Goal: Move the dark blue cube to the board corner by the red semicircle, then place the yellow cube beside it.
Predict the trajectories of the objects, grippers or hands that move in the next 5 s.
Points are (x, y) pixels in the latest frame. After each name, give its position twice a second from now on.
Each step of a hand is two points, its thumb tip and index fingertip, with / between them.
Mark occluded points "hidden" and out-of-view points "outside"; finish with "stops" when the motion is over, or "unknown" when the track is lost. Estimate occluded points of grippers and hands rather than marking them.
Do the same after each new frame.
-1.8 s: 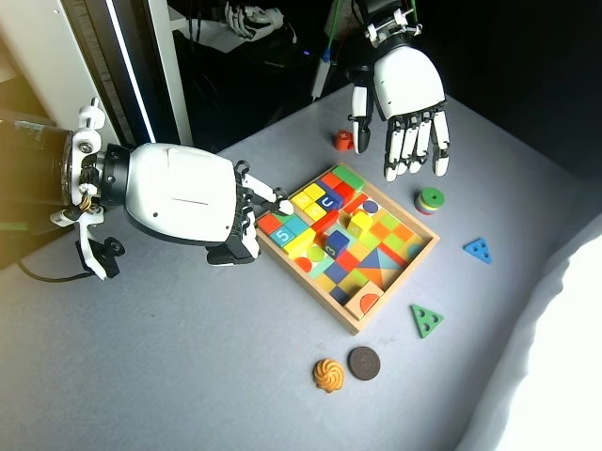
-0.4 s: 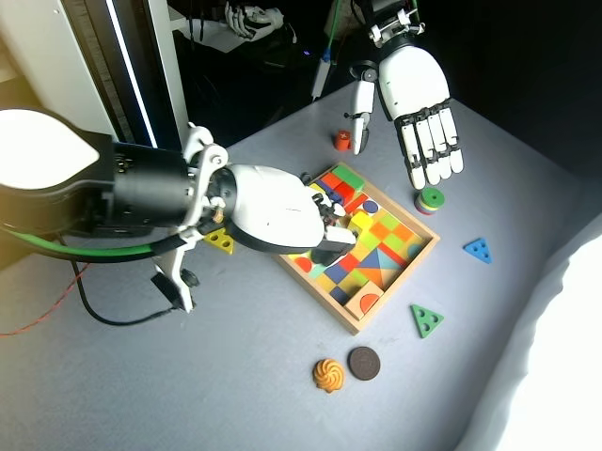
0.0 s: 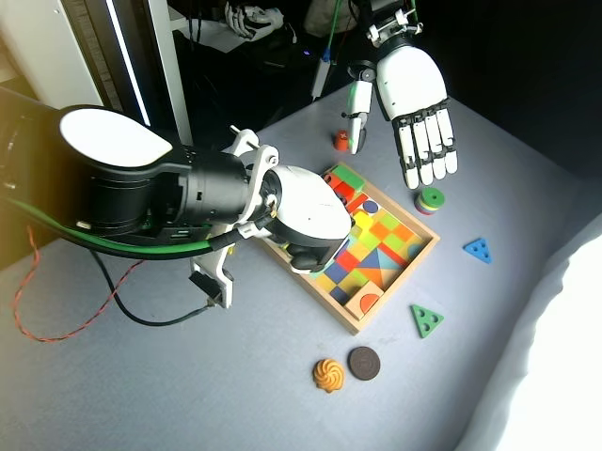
left robot hand: (342, 221)/(328, 249) (347, 225)/(330, 254) (347, 229)/(331, 254) (344, 233)/(330, 253) (343, 235)/(329, 253) (342, 236)/(329, 253) (339, 241)/(326, 259) (339, 253)/(325, 271) (339, 268)/(326, 286) (345, 282)/(331, 299) (347, 283)/(333, 303)

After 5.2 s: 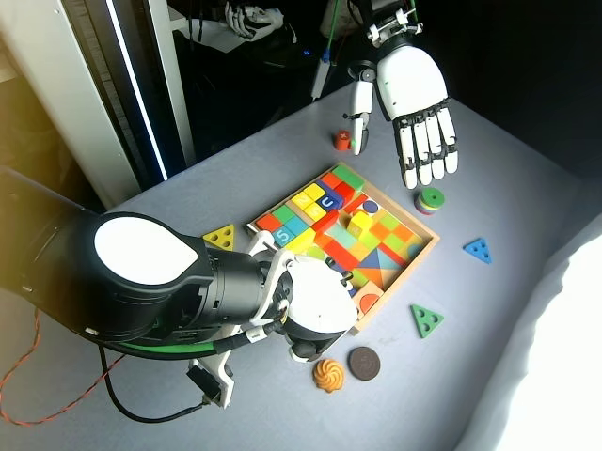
left robot hand: (347, 283)/(333, 304) (362, 271)/(351, 299) (373, 226)/(364, 258) (370, 208)/(358, 237) (367, 210)/(356, 235) (364, 212)/(354, 233) (363, 214)/(353, 233) (361, 219)/(351, 237) (359, 242)/(349, 260) (361, 258)/(350, 276) (362, 267)/(350, 284)

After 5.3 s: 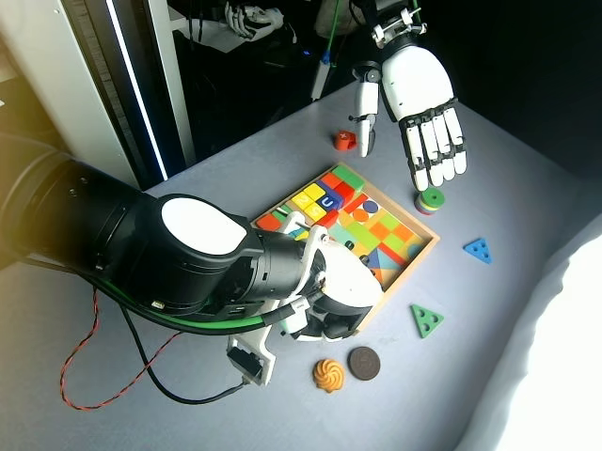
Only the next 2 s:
left robot hand: (362, 272)/(350, 288) (362, 272)/(348, 292) (409, 242)/(388, 281) (367, 225)/(341, 248) (346, 213)/(317, 234)

